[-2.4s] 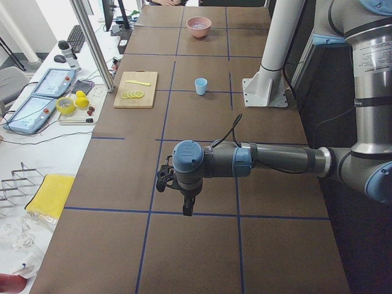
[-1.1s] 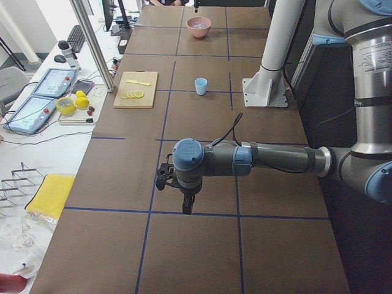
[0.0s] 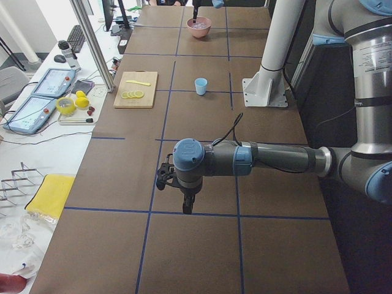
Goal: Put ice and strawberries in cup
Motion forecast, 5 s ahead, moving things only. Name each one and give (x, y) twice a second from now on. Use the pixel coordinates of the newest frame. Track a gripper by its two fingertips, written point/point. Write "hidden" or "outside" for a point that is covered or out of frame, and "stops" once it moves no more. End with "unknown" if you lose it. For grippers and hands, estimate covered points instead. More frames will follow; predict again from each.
clear ice cube: (197, 26) (197, 26) (197, 26) (196, 25) (195, 24) (194, 22) (189, 28) (184, 33) (190, 53) (196, 71) (200, 78)
robot's right gripper: (196, 25)/(196, 19) (197, 26)/(197, 21) (197, 27)/(198, 22) (198, 28)/(198, 24) (198, 27)/(198, 25) (195, 24)/(195, 23) (187, 24)/(187, 22) (186, 36)/(185, 34) (191, 55)/(191, 54) (198, 73)/(198, 71) (202, 83)/(201, 80)

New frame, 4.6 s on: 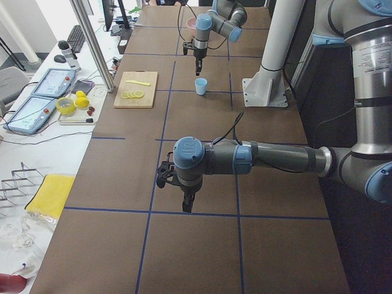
clear ice cube: (197, 75) (200, 79) (202, 83) hidden hidden hidden hidden hidden hidden hidden hidden
robot's right gripper: (198, 77)/(198, 74) (202, 83)/(202, 80) (203, 85)/(203, 77) (197, 79)/(197, 70) (190, 55)/(188, 48) (189, 33)/(185, 26) (195, 22)/(191, 16) (198, 23)/(193, 18) (200, 27)/(196, 22) (203, 29)/(198, 24) (203, 30)/(200, 26)

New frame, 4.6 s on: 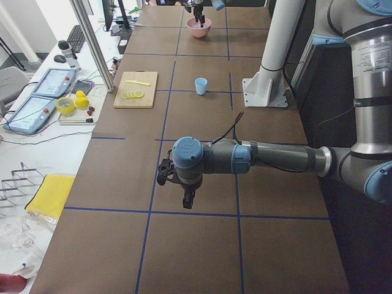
clear ice cube: (200, 26) (199, 25) (197, 24) (194, 24) (186, 30) (187, 44) (190, 59) (194, 67) (198, 75) (201, 83) hidden
robot's right gripper: (203, 29)/(199, 24) (203, 30)/(200, 27) (202, 29)/(200, 28) (195, 24)/(194, 23) (187, 29)/(187, 27) (188, 46)/(188, 45) (193, 61)/(193, 59) (201, 71)/(201, 69) (202, 77)/(202, 75) (201, 78)/(201, 75) (201, 79)/(201, 70)

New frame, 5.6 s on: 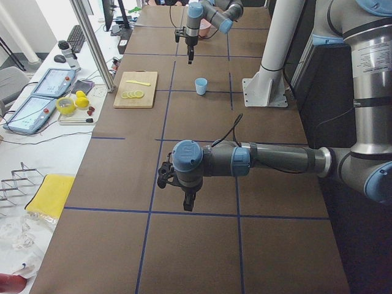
robot's right gripper: (191, 65)/(190, 56) (188, 37)/(185, 30) (193, 18)/(189, 12) (198, 16)/(195, 11) (202, 23)/(198, 18) (206, 26)/(203, 21) (206, 27)/(204, 22) (207, 28)/(204, 23) (206, 28)/(204, 25) (205, 27)/(204, 25) (199, 26)/(198, 24)

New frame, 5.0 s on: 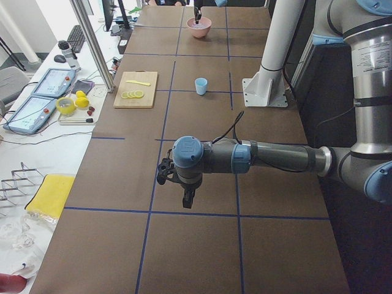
clear ice cube: (197, 24) (194, 35) (191, 46) (190, 57) (196, 71) (201, 79) (203, 81) hidden hidden hidden hidden
robot's left gripper: (190, 203)/(195, 181) (190, 204)/(195, 182) (190, 204)/(195, 182) (191, 204)/(195, 182) (191, 204)/(195, 182) (190, 204)/(195, 182) (190, 203)/(195, 181) (189, 202)/(194, 180) (174, 194)/(182, 173) (163, 178)/(172, 159) (169, 155)/(177, 139)
robot's right gripper: (198, 26)/(198, 24) (189, 29)/(188, 28) (188, 41)/(187, 40) (191, 59)/(190, 57) (197, 75)/(196, 72) (202, 80)/(202, 77) (204, 82)/(202, 74) (192, 72)/(192, 63) (178, 48)/(177, 41) (176, 19)/(173, 14) (190, 6)/(186, 1)

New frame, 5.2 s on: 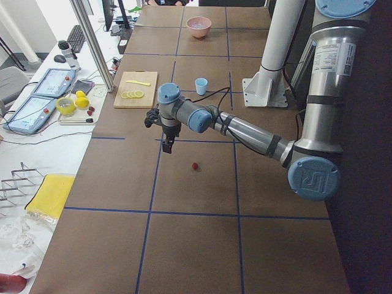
red strawberry: (195, 166) (195, 166) (195, 166) (195, 166) (195, 165) (195, 165) (195, 160) (197, 143) (197, 118) (198, 96) (200, 82)
robot's left gripper: (170, 153)/(177, 138) (177, 156)/(182, 142) (182, 166)/(186, 151) (189, 171)/(192, 156) (192, 171)/(195, 157) (194, 169)/(195, 164) (194, 163)/(195, 158) (196, 147)/(197, 142) (197, 121)/(198, 116) (196, 95)/(196, 91) (199, 81)/(200, 78)

